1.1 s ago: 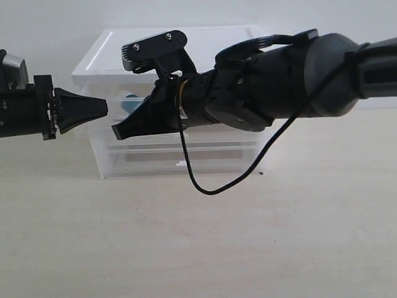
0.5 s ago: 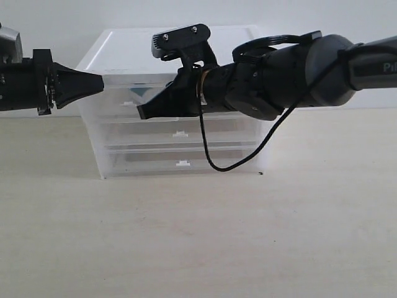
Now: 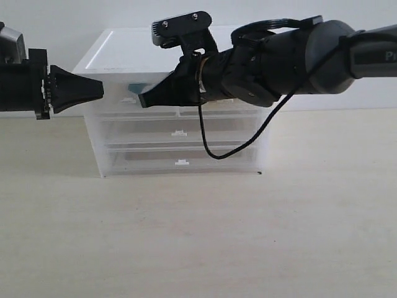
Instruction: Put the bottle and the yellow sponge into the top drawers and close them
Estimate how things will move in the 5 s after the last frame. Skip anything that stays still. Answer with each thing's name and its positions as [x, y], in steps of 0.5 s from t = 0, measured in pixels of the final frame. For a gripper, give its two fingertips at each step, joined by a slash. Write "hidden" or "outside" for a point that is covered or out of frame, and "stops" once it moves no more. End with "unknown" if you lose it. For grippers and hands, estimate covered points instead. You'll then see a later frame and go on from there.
robot's left gripper: [106, 90]/[107, 89] [85, 106]/[86, 105] [60, 200]/[61, 201] [58, 246]/[58, 247] [45, 240]/[45, 243] outside outside outside outside outside outside
robot's right gripper: [172, 87]/[172, 87] [192, 78]/[192, 78] [256, 131]/[256, 131] [268, 151]/[268, 151] stops

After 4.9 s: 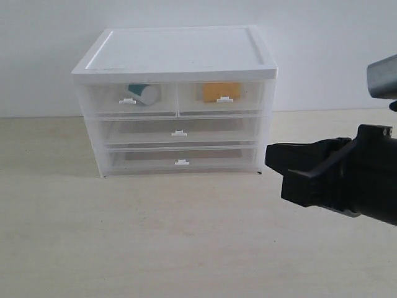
robot's right gripper: [268, 150]/[268, 150] outside outside outside outside outside outside outside outside stops

